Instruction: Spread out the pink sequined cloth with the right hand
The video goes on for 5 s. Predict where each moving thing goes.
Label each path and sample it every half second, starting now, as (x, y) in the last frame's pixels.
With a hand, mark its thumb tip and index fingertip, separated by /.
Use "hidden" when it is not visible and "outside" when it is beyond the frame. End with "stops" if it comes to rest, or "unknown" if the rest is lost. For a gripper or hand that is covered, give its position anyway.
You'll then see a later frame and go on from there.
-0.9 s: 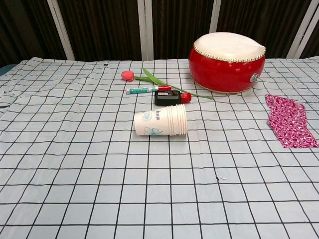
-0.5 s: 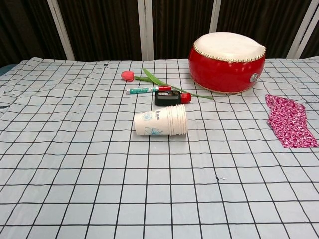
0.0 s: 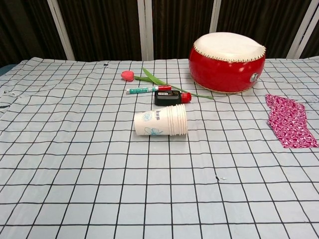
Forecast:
pink patterned cloth piece: (297, 139) (297, 139) (297, 139) (297, 139) (297, 139) (297, 139) (297, 141) (302, 151) (309, 161) stops
right robot hand: outside outside outside outside outside (318, 157)/(300, 139) (318, 159)/(297, 143) (318, 169)/(303, 153) (318, 176)/(310, 157) (318, 159)/(305, 139) (318, 150)/(299, 133)

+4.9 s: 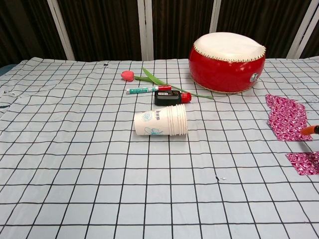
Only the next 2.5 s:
pink patterned cloth piece: (291, 131) (286, 130) (271, 134) (259, 140) (251, 143) (251, 143)
right robot hand: (318, 150)/(301, 132) (318, 148)/(291, 133) (309, 151)/(277, 136) (297, 157)/(265, 141) (287, 157)/(255, 141) (299, 118)/(274, 88)

